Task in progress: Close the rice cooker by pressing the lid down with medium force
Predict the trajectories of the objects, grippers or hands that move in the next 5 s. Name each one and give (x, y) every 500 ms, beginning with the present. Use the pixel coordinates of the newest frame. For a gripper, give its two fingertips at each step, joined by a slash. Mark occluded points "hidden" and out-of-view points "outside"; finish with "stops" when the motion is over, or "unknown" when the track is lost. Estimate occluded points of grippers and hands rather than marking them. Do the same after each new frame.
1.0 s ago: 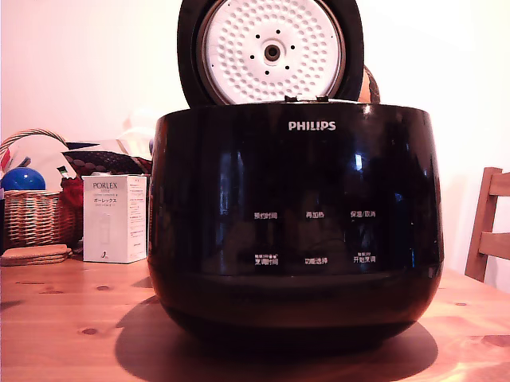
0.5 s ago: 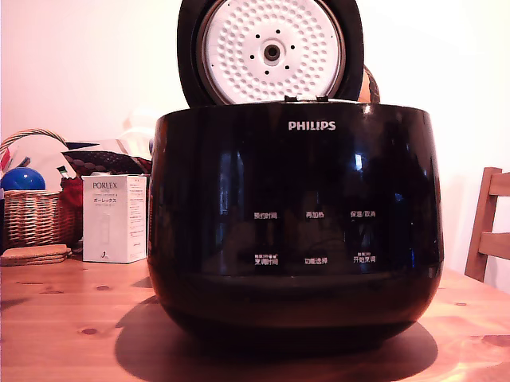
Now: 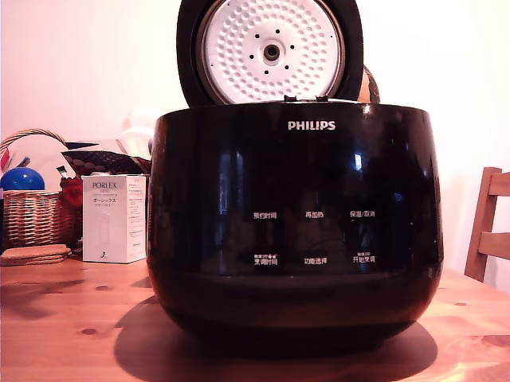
black rice cooker lid: (270, 46) (270, 45) (278, 43) (283, 45) (289, 48) (292, 51) (295, 53) (297, 61) (297, 70) (296, 74) (299, 76)
black robot gripper: outside outside outside outside (255, 28)/(239, 36) (259, 30)/(243, 37) (265, 32)/(249, 40) (272, 40)/(256, 47) (278, 49)/(261, 54) (280, 53)/(262, 58) (287, 55)/(269, 60)

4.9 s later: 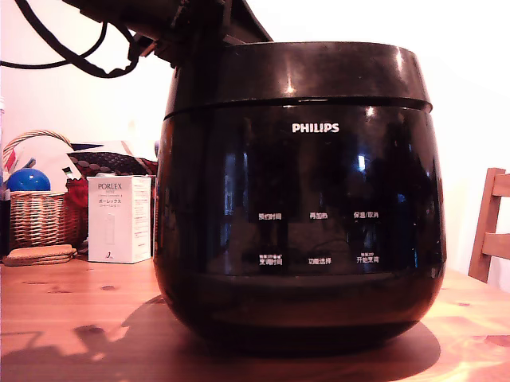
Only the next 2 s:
black robot gripper: (284, 55)/(266, 60) (299, 56)/(280, 60) (272, 58)/(267, 25) (257, 59)/(259, 4) outside

